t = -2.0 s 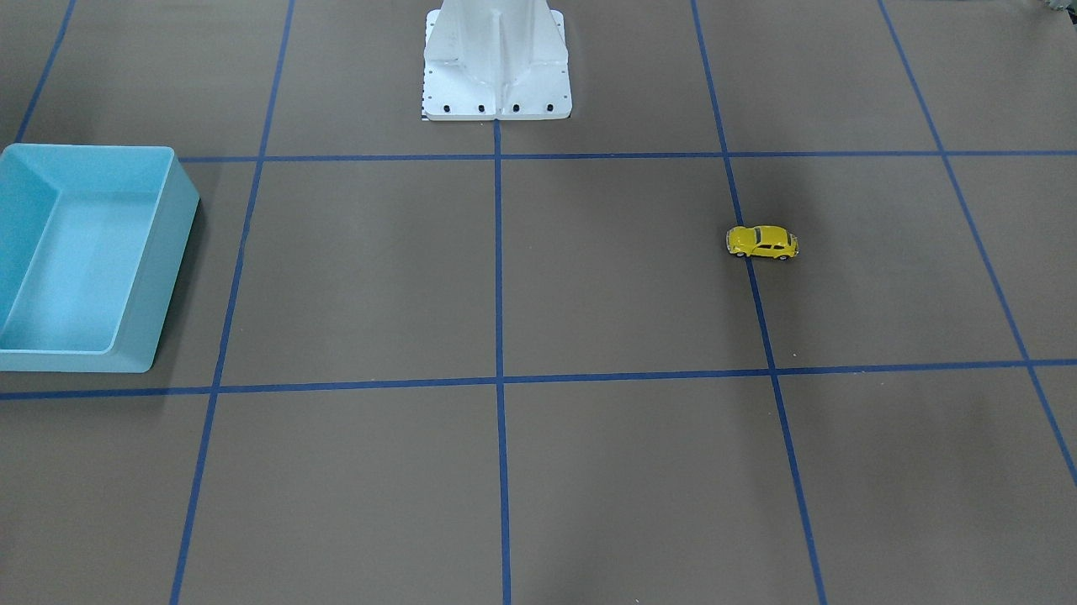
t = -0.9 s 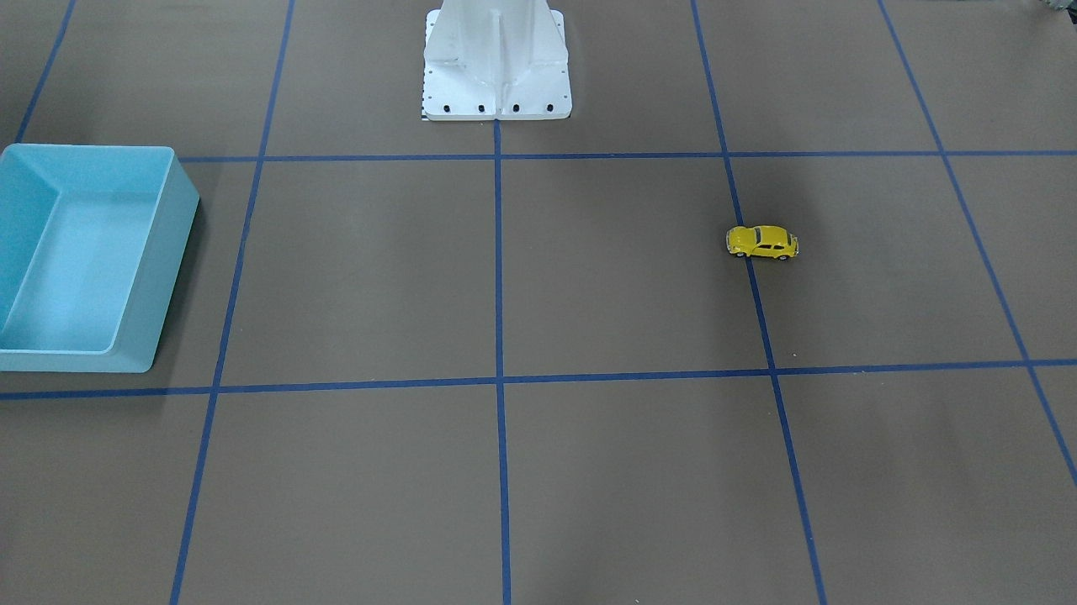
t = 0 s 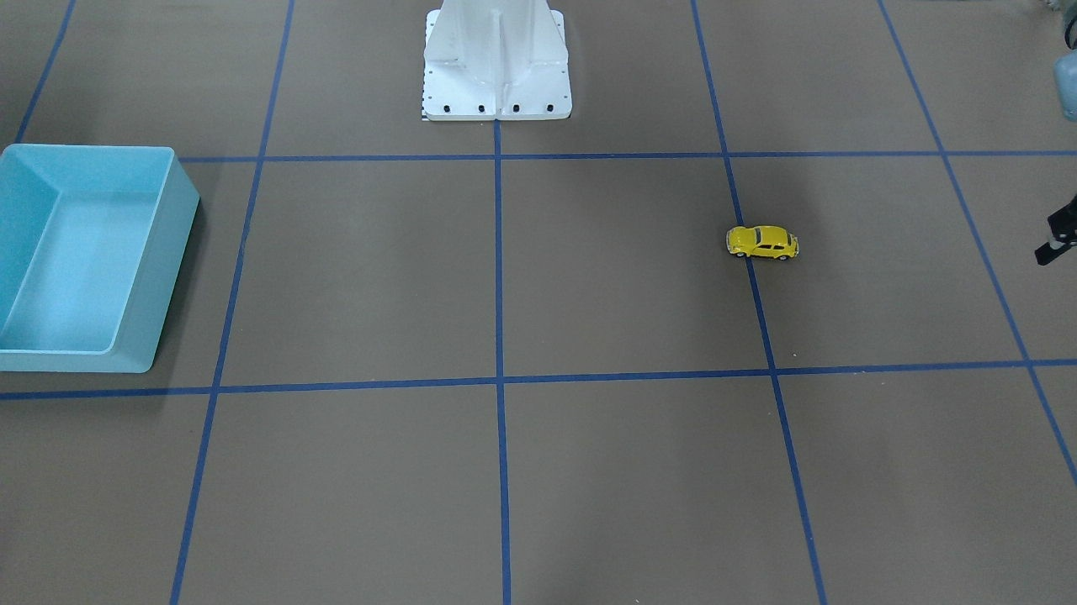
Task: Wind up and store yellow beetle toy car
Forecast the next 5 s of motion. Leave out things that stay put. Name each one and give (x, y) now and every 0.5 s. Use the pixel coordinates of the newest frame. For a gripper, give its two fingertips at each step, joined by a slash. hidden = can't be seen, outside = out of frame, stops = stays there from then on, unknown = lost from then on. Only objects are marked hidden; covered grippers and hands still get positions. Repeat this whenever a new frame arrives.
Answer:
robot's left gripper: (1019, 288)/(954, 259) (934, 274)/(877, 237) (868, 262)/(823, 214) (869, 272)/(834, 219) (861, 261)/(827, 208) (811, 263)/(786, 211) (765, 262)/(748, 211) (762, 265)/(747, 215) (765, 263)/(751, 217) (765, 259)/(754, 223) (766, 259)/(756, 227)

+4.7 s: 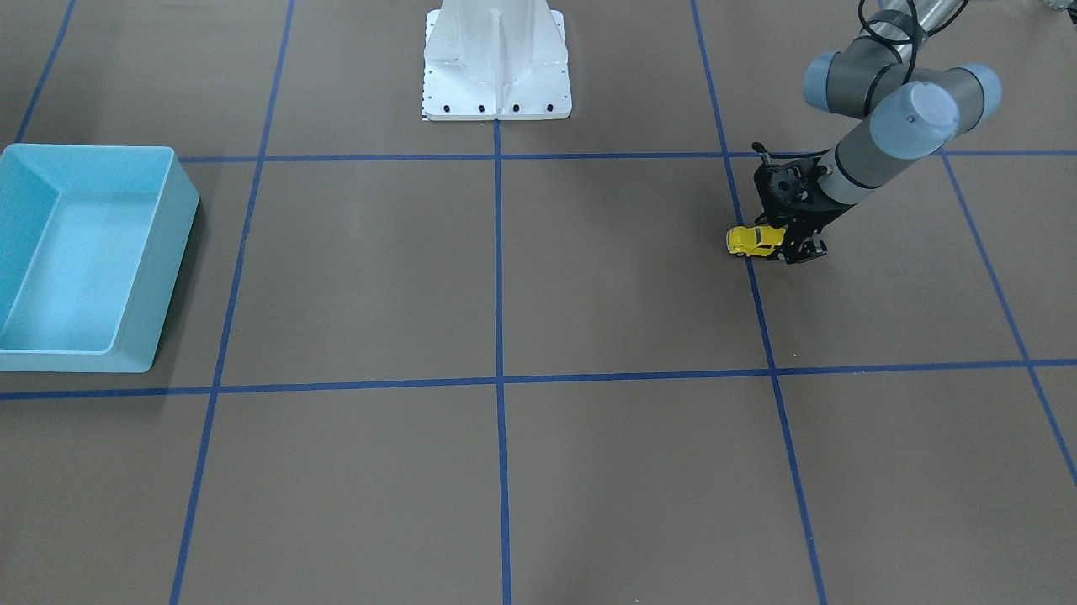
yellow beetle toy car: (762, 242) (763, 243) (763, 244) (752, 244) (741, 244) (736, 241) (741, 235) (750, 234) (759, 234) (767, 234) (773, 235)
robot's left gripper: (766, 259)/(755, 226) (765, 257)/(757, 231) (765, 255)/(757, 231) (751, 252)/(744, 228) (738, 254)/(730, 230) (732, 255)/(727, 230) (738, 248)/(735, 224) (750, 244)/(746, 220) (762, 244)/(758, 220) stops

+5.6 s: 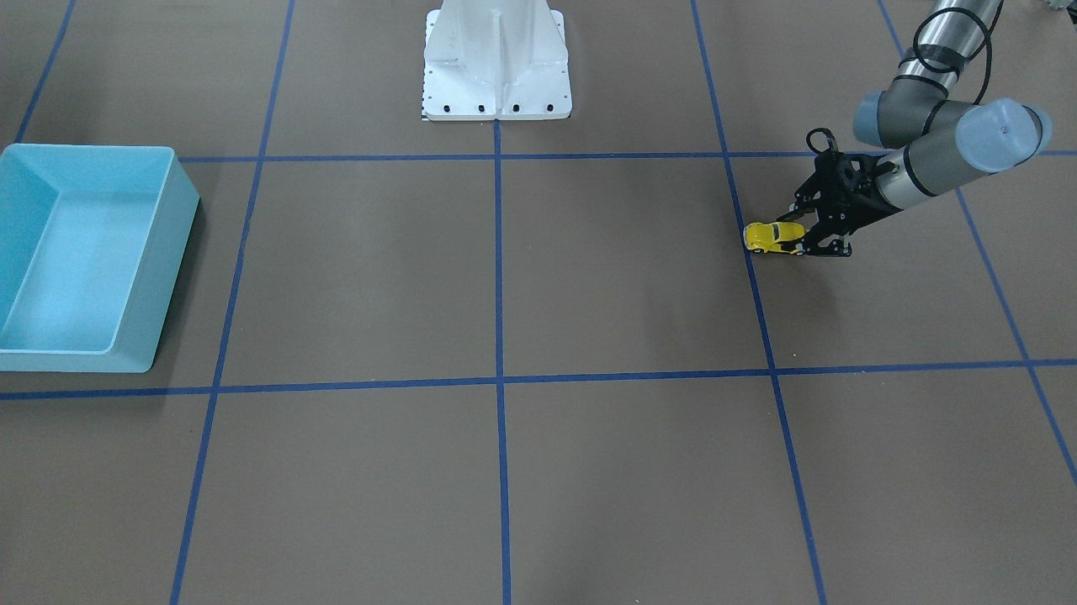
yellow beetle toy car: (779, 237) (792, 238) (805, 239) (817, 241) (826, 242) (842, 245) (842, 245) (832, 244) (823, 244) (682, 239) (520, 233)
robot's left gripper: (780, 249)/(777, 225) (791, 251)/(787, 227) (806, 252)/(801, 228) (819, 251)/(815, 227) (835, 252)/(830, 229) (848, 254)/(843, 231) (861, 255)/(856, 231) (871, 256)/(866, 232) (885, 267)/(873, 219) (893, 270)/(879, 220) (910, 282)/(890, 231)

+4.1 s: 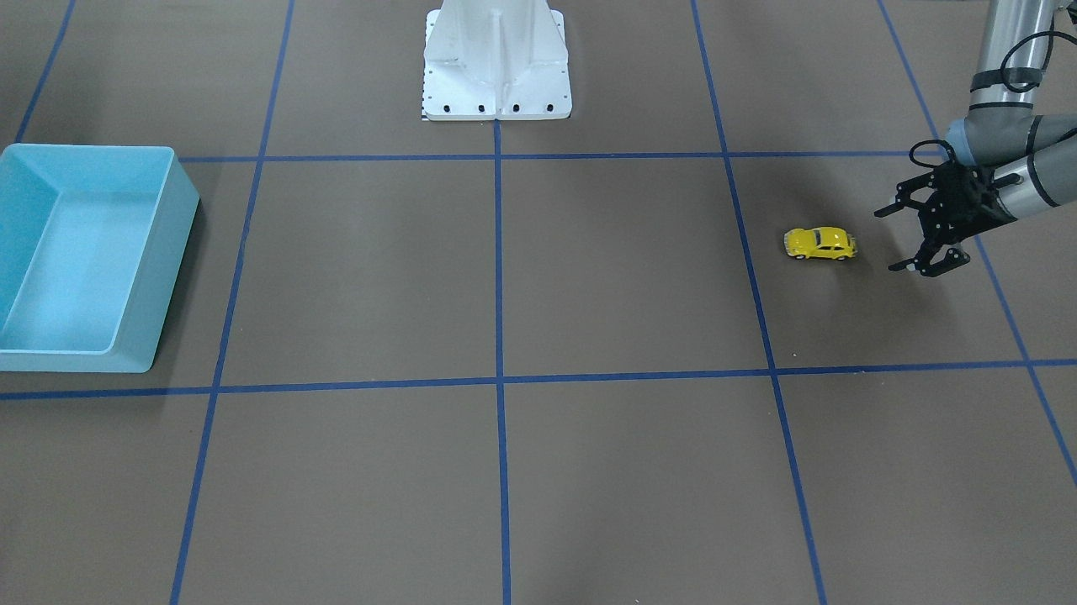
yellow beetle toy car: (821, 244) (660, 238) (498, 232) (340, 227) (319, 225) stops
robot's left gripper: (886, 268)/(874, 218) (895, 271)/(880, 221) (916, 284)/(893, 233) (1020, 295)/(972, 253) outside/(1064, 264) outside outside outside outside outside outside
robot's right gripper: outside outside outside outside outside outside outside outside (100, 206)/(16, 257) (211, 200)/(166, 261) (272, 178)/(249, 238)

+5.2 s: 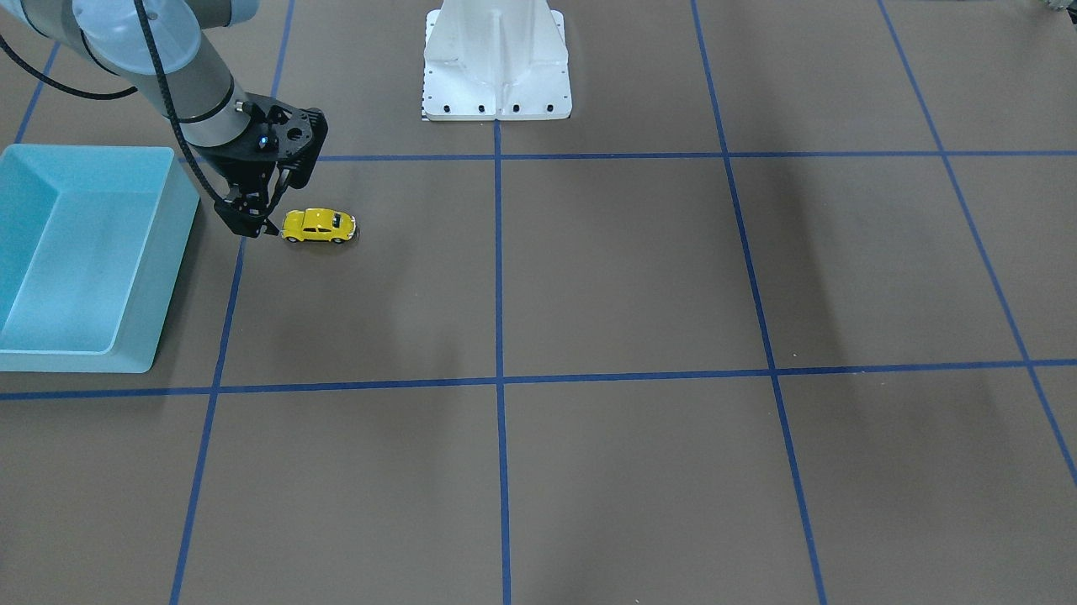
yellow beetle toy car: (318, 225) (318, 225) (318, 225) (318, 225) (318, 225) (310, 225) (239, 221) (169, 217) (108, 218) (106, 256) (98, 277)
robot's right gripper: (281, 174)/(259, 234) (295, 172)/(280, 226) (292, 183)/(279, 234) (290, 193)/(280, 241) (288, 204)/(277, 251) (286, 217)/(278, 251) (262, 230)/(253, 257) (181, 211)/(168, 240) (49, 199)/(27, 231) (12, 217)/outside (33, 218)/outside

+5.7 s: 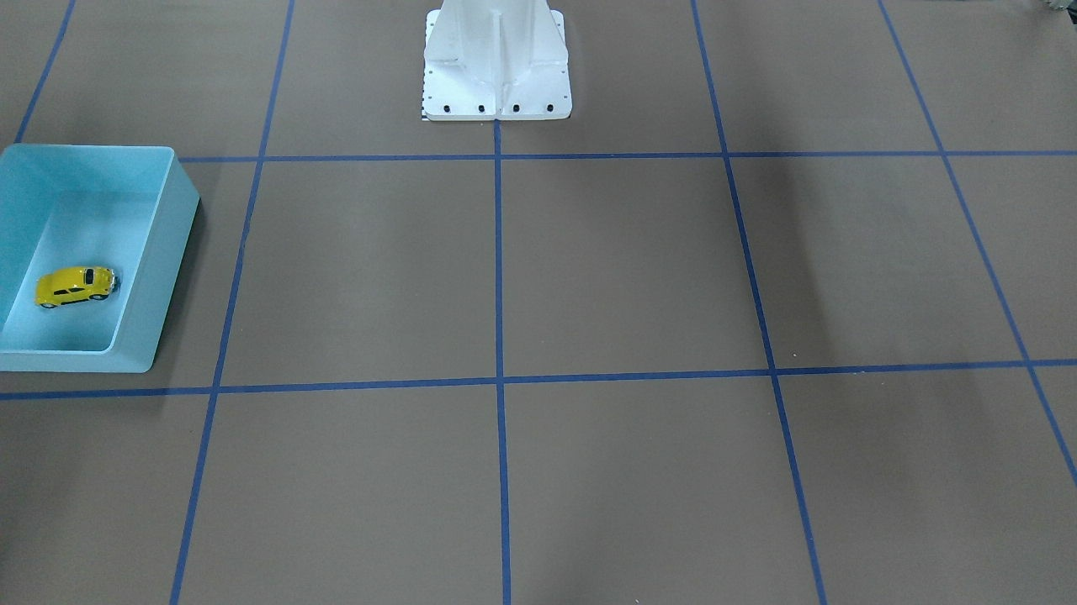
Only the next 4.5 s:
robot's left gripper: outside outside/(1065, 154) outside/(1061, 149) stops

